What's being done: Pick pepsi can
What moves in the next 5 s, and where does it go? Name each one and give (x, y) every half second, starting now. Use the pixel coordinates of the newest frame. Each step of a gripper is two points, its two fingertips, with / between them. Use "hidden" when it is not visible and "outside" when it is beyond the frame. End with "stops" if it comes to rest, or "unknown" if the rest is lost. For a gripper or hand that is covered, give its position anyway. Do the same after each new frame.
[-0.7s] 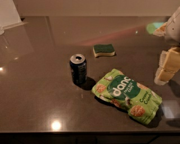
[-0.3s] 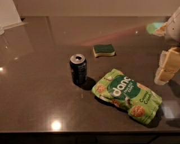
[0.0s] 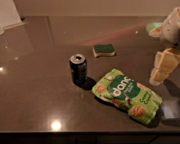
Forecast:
blue Pepsi can: (78, 69) (78, 69) (78, 69) (78, 69) (78, 69) (78, 69) (78, 69) (78, 70) (77, 67) (74, 59) (70, 45)
robot gripper: (153, 84)/(150, 35) (135, 85)/(133, 38) (117, 86)/(116, 43) (102, 87)/(102, 45) (91, 87)/(92, 46) (82, 86)/(85, 46) (78, 86)/(82, 47) (76, 78)/(78, 56) (73, 72)/(75, 55) (70, 64)/(72, 47) (66, 50)/(68, 31)

